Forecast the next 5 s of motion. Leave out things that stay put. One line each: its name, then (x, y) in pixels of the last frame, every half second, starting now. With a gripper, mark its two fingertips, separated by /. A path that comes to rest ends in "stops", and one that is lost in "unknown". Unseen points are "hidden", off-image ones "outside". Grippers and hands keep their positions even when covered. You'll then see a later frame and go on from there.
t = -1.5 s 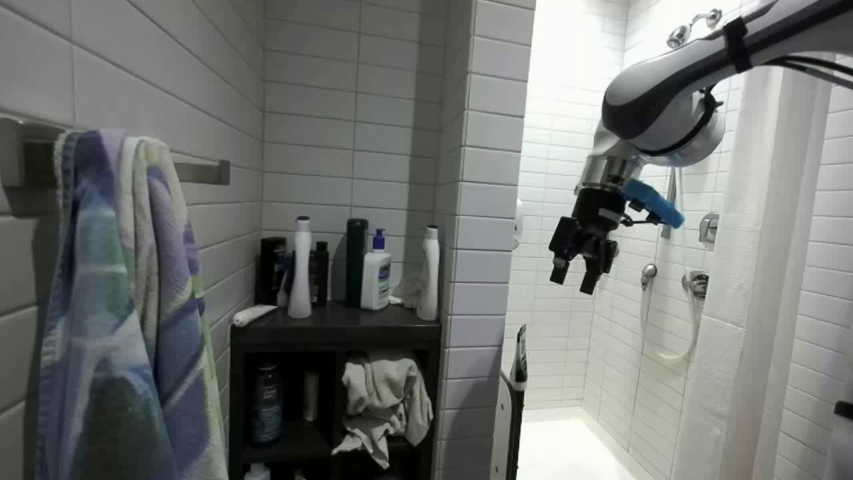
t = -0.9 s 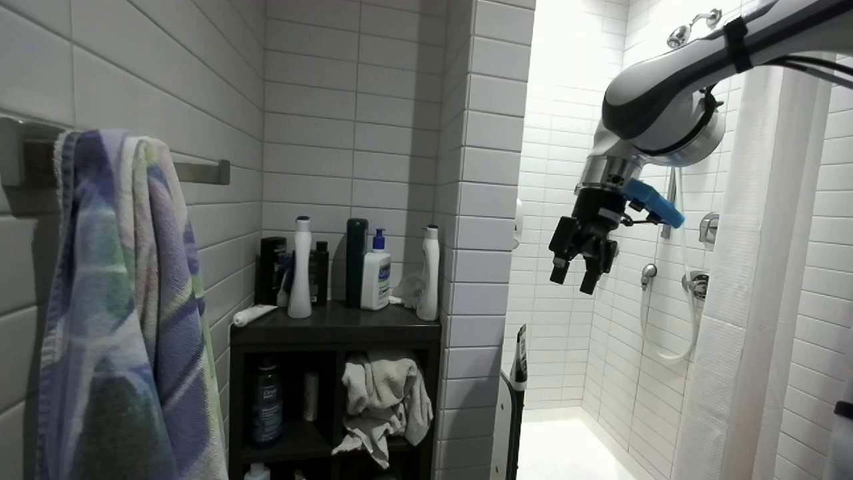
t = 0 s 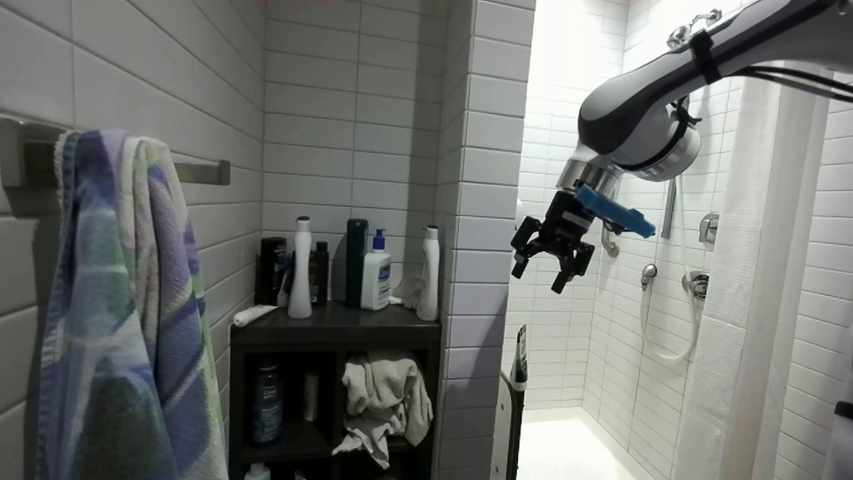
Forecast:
gripper: (553, 292)/(516, 278) (568, 300)/(527, 283) (579, 310)/(539, 291) (565, 315)/(530, 293) (561, 321)/(530, 299) (576, 325)/(546, 302) (569, 323)/(540, 299) (559, 327)/(531, 304) (554, 328)/(528, 305) (543, 327)/(519, 304) (542, 329)/(519, 307)

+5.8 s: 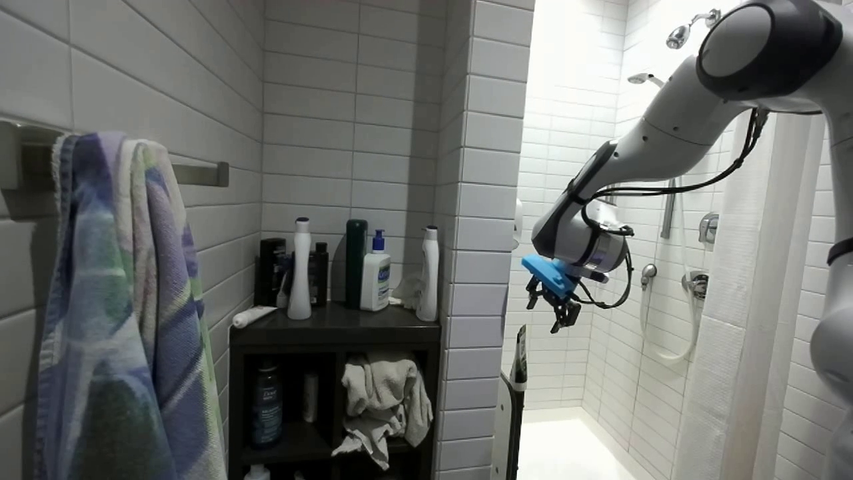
gripper: (552, 333)/(530, 311) (549, 330)/(527, 309) (549, 330)/(527, 308) (547, 328)/(526, 306) (547, 331)/(527, 309) (544, 336)/(522, 315) (544, 339)/(523, 318) (542, 340)/(521, 318) (534, 339)/(514, 316) (533, 345)/(514, 323) (533, 347)/(515, 326)

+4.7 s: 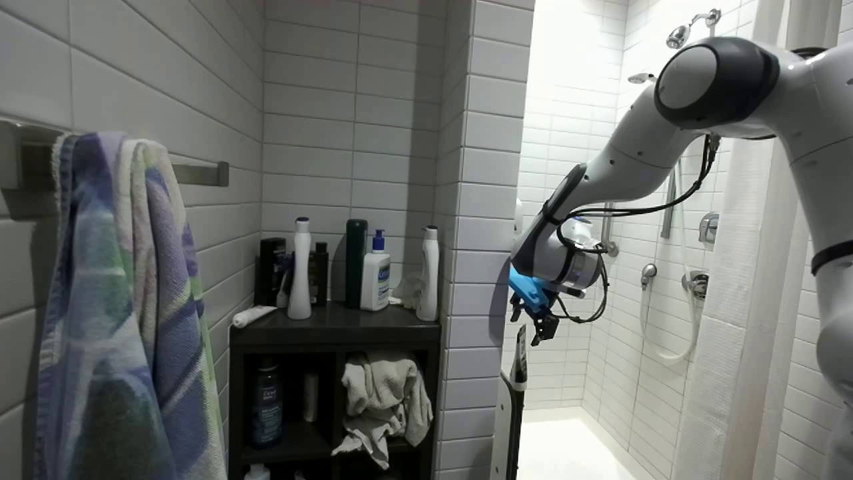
black and white squeeze tube: (520, 355) (520, 355) (518, 356) (517, 351) (520, 337) (532, 317) (547, 309) (562, 310) (555, 313) (543, 317) (530, 318)
gripper: (533, 346)/(514, 324) (531, 346)/(516, 329) (525, 341)/(522, 336) (527, 338)/(526, 338) (530, 326)/(529, 325) (542, 304)/(542, 304) (557, 295)/(557, 295) (575, 293)/(574, 293) (580, 294)/(579, 293) (562, 295)/(561, 294) (547, 294)/(546, 294)

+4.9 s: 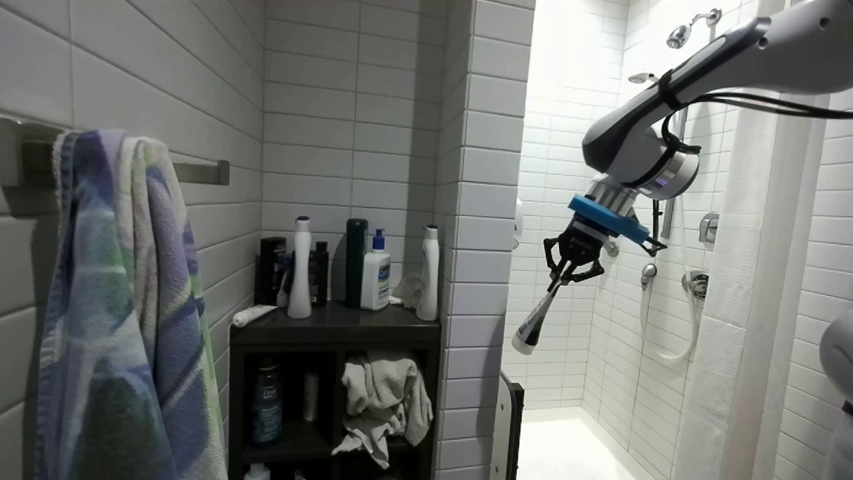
black and white squeeze tube: (534, 319) (517, 315) (496, 307) (475, 298) (453, 289) (444, 272) (438, 265) (435, 263) (432, 257) (425, 252) (418, 248)
gripper: (551, 294)/(549, 294) (533, 290)/(532, 290) (511, 282)/(510, 282) (491, 279)/(489, 278) (468, 267)/(467, 266) (459, 242)/(458, 241) (450, 242)/(449, 242) (445, 237)/(444, 237) (437, 237)/(436, 237) (429, 228)/(428, 227) (426, 218)/(425, 218)

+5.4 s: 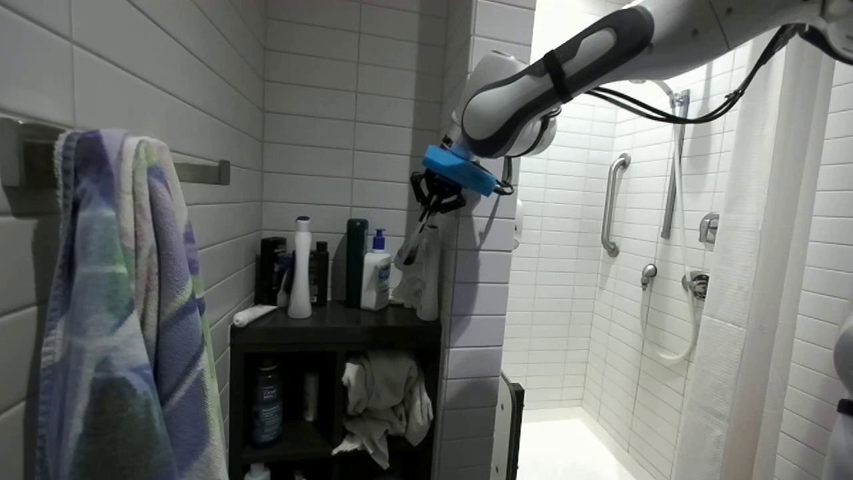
black and white squeeze tube: (412, 244) (401, 244) (393, 250) (398, 257) (406, 262) (402, 270) (399, 279) stops
gripper: (423, 221)/(422, 220) (412, 221)/(411, 220) (402, 224)/(401, 224) (406, 236)/(405, 236) (413, 237)/(412, 236) (404, 251)/(403, 251) (404, 259)/(403, 259) (403, 263)/(401, 263) (401, 261)/(400, 261) (409, 257)/(397, 251) (418, 252)/(391, 238)

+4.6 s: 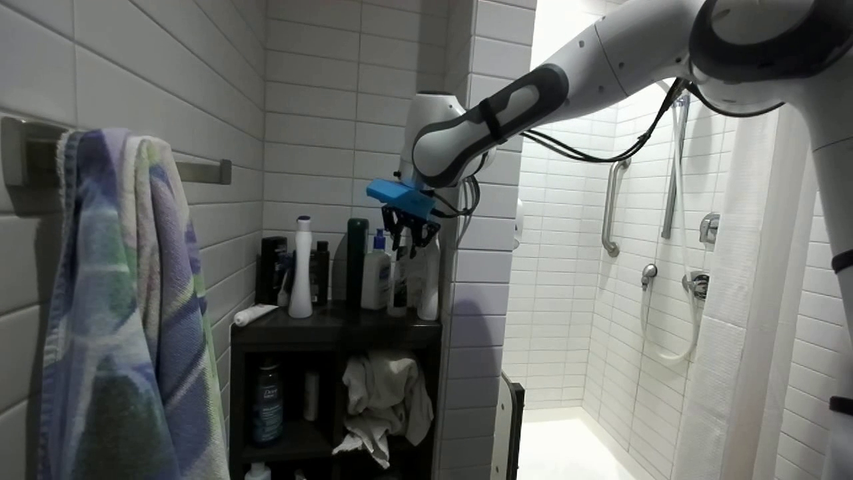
gripper: (411, 256)/(396, 249) (418, 247)/(389, 232) (416, 238)/(386, 221) (413, 238)/(382, 221) (420, 230)/(387, 212) (437, 237)/(399, 223) (466, 243)/(426, 233) (492, 250)/(453, 241) (507, 252)/(468, 245) (534, 250)/(494, 241) (576, 251)/(539, 237)

